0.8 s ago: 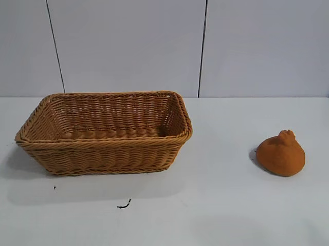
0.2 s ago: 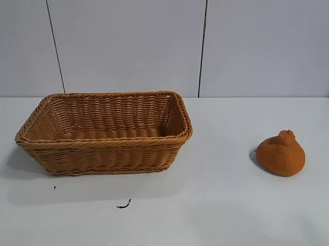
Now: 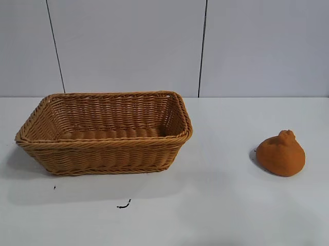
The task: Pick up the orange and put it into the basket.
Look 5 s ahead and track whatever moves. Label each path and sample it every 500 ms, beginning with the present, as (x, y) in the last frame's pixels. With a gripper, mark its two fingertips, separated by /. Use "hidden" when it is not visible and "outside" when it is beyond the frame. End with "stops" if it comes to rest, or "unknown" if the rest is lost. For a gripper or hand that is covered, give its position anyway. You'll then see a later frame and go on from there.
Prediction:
orange plush fruit: (281, 155) (281, 155) (281, 155) (281, 155) (283, 152) (284, 104) (251, 58) (158, 52) (122, 114) (127, 129) (128, 133)
black robot gripper: outside outside (285, 113)/(328, 118) (270, 140)/(319, 147) (278, 153)/(303, 152) (282, 107)/(298, 101) (248, 61)/(264, 54) (156, 56)/(171, 50) (120, 118)/(133, 113) (104, 124)/(145, 123) (150, 106)/(196, 105)

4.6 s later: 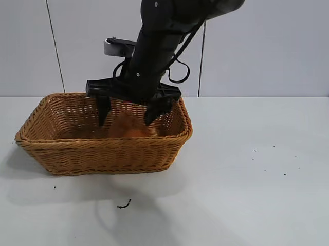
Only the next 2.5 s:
black robot gripper: (101, 126)/(147, 125) (162, 101)/(209, 100) (223, 76)/(270, 76) outside outside outside

